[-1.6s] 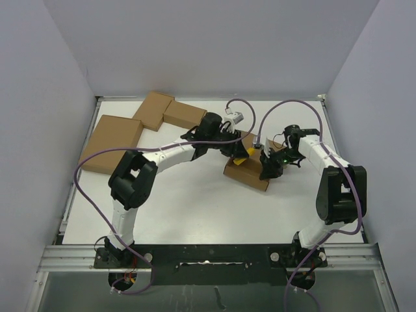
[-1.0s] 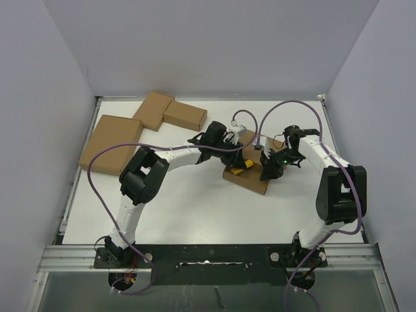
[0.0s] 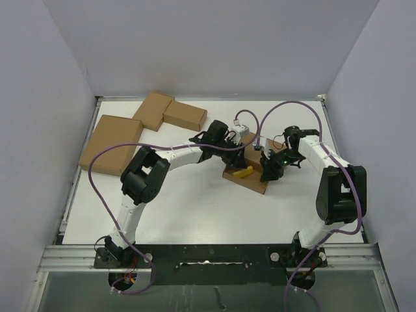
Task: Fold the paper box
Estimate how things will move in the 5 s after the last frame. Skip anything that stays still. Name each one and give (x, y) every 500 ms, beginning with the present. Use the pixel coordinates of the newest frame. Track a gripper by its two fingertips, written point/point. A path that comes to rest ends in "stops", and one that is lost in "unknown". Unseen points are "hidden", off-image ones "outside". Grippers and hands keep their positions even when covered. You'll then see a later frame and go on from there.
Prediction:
brown cardboard box with hinged lid: (252, 163) (252, 162) (252, 161) (252, 161) (252, 162) (251, 163) (247, 165) (243, 167) (240, 169) (237, 171) (237, 171)
small yellow block: (243, 172) (244, 173) (244, 174) (244, 174) (245, 174) (244, 176) (241, 180) (237, 184) (233, 188) (230, 190) (230, 190)
robot's left gripper: (242, 163)/(247, 167) (241, 161)/(247, 165) (220, 137)/(227, 138) (224, 136)/(231, 135) (229, 138)/(233, 138) (228, 143)/(232, 143) (227, 150)/(228, 150) (216, 154)/(216, 154) (207, 161)/(208, 161) stops
robot's right gripper: (260, 181)/(261, 179) (260, 181)/(260, 179) (259, 182)/(260, 179) (259, 182)/(260, 179) (259, 182)/(260, 179) (259, 182)/(260, 179) (260, 179)/(261, 176) (269, 164)/(271, 160) (272, 159)/(275, 156) (269, 162)/(272, 160) (266, 164)/(267, 163)

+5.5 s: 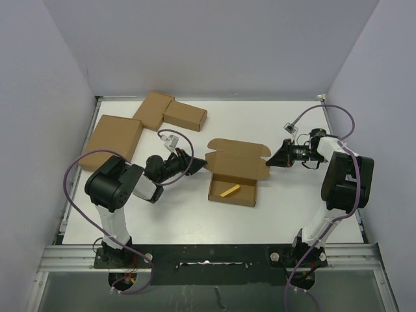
brown cardboard box with hinged lid: (237, 171) (237, 170) (237, 170) (237, 170) (237, 169) (238, 162) (238, 155) (237, 152) (236, 151) (235, 144) (235, 147)
small yellow block: (230, 190) (232, 190) (233, 190) (233, 190) (235, 188) (230, 179) (226, 170) (224, 167) (223, 166) (224, 162) hidden
robot's left gripper: (204, 160)/(206, 161) (195, 154)/(201, 155) (204, 151)/(207, 153) (208, 155)/(209, 156) (210, 156)/(211, 156) (213, 150)/(213, 151) (215, 145)/(216, 145) (214, 141)/(216, 142) (215, 145)/(217, 145) (213, 128)/(214, 128) (214, 133)/(215, 134)
robot's right gripper: (266, 163)/(267, 163) (267, 162)/(267, 161) (266, 162)/(267, 162) (266, 162)/(266, 161) (264, 160)/(264, 159) (257, 150)/(258, 150) (258, 144)/(259, 144) (257, 145)/(258, 144) (257, 149)/(259, 148) (256, 135)/(257, 135) (254, 137)/(256, 137)

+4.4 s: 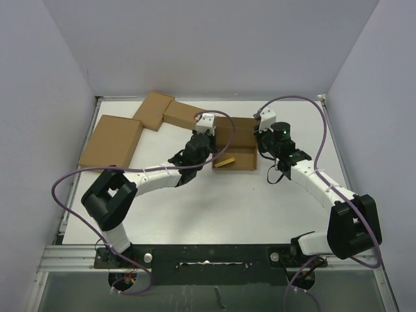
brown cardboard box with hinged lid: (235, 144) (235, 146) (234, 149) (234, 152) (235, 156) (237, 159) (238, 161) stops
small yellow block: (224, 162) hidden hidden hidden hidden (234, 156) hidden hidden hidden hidden hidden
robot's left gripper: (213, 133)/(215, 134) (214, 134)/(215, 134) (214, 136)/(215, 136) (214, 143)/(215, 143) (213, 152)/(214, 152) (216, 154)/(217, 154) (216, 154)/(217, 154) (217, 155)/(218, 155) (217, 155)/(218, 155) (215, 156)/(217, 156) (210, 160)/(216, 161)
robot's right gripper: (256, 138)/(258, 137) (254, 137)/(256, 137) (254, 142)/(256, 142) (253, 149)/(255, 148) (252, 154)/(255, 153) (252, 158)/(261, 153) (260, 170)/(273, 157) (253, 169)/(259, 148) (250, 167)/(254, 152) (252, 162)/(252, 160) (252, 161)/(253, 159)

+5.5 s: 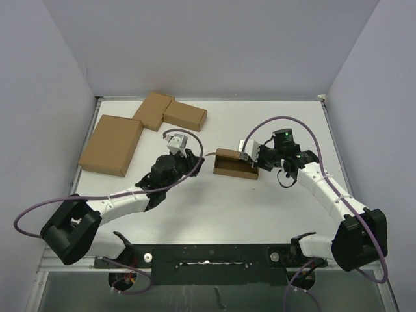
robot's left gripper: (201, 158)/(204, 159) (206, 166)/(207, 166) (231, 183)/(235, 186) (246, 168)/(251, 172) (252, 168)/(257, 172) (253, 170)/(257, 172) (254, 170)/(255, 171) (254, 170)/(255, 171) (251, 172)/(252, 172) (247, 173)/(252, 177) (230, 181)/(236, 187)

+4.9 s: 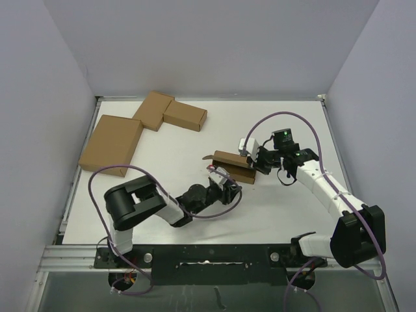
brown cardboard box with hinged lid: (233, 167) (233, 171) (233, 174) (233, 175) (233, 175) (233, 175) (233, 175) (237, 177) stops
robot's left gripper: (236, 181)/(241, 186) (202, 159)/(211, 165) (202, 158)/(211, 161) (204, 163)/(212, 166) (198, 169)/(207, 171) (187, 167)/(202, 170) (192, 169)/(206, 170) (197, 172)/(209, 170) (201, 175)/(213, 171) (204, 176)/(217, 174) (207, 178)/(220, 175)
robot's right gripper: (248, 166)/(249, 165) (248, 173)/(248, 172) (247, 181)/(247, 179) (247, 190)/(246, 176) (258, 168)/(264, 158) (255, 166)/(261, 165) (255, 169)/(258, 170) (258, 169)/(259, 170) stops

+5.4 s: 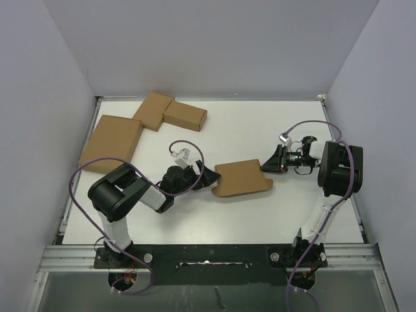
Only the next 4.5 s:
brown cardboard box with hinged lid: (241, 178) (243, 177) (243, 177) (243, 177) (240, 174) (231, 168) (226, 166) stops
robot's left gripper: (207, 178)/(220, 175) (210, 179)/(223, 176) (217, 178)/(228, 174) (221, 176)/(227, 172) (218, 175)/(224, 171) (211, 170)/(215, 163) (207, 172)/(211, 163) (207, 173)/(211, 164) (208, 173)/(211, 163) (208, 173)/(212, 159)
robot's right gripper: (261, 169)/(261, 170) (263, 169)/(264, 170) (263, 169)/(264, 170) (263, 169)/(264, 170) (272, 161)/(275, 162) (248, 177)/(251, 153) (237, 183)/(235, 159) (232, 184)/(229, 163) (230, 175)/(228, 162) (230, 174)/(229, 162)

